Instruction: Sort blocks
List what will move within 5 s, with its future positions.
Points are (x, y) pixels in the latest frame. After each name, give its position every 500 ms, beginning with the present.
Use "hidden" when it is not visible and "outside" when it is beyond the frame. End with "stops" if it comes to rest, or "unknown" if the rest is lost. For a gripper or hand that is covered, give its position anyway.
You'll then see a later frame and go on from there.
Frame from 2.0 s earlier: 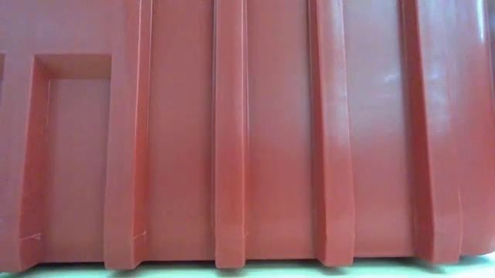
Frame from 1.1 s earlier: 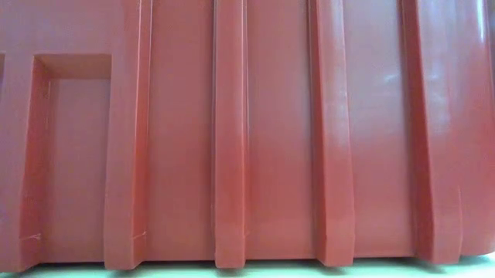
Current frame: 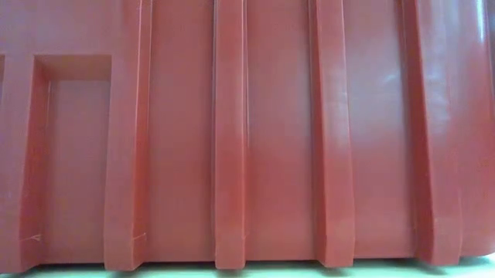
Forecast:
red ribbed plastic bin: (247, 131) (247, 131) (247, 131) (238, 132) (225, 134) (217, 134) stops

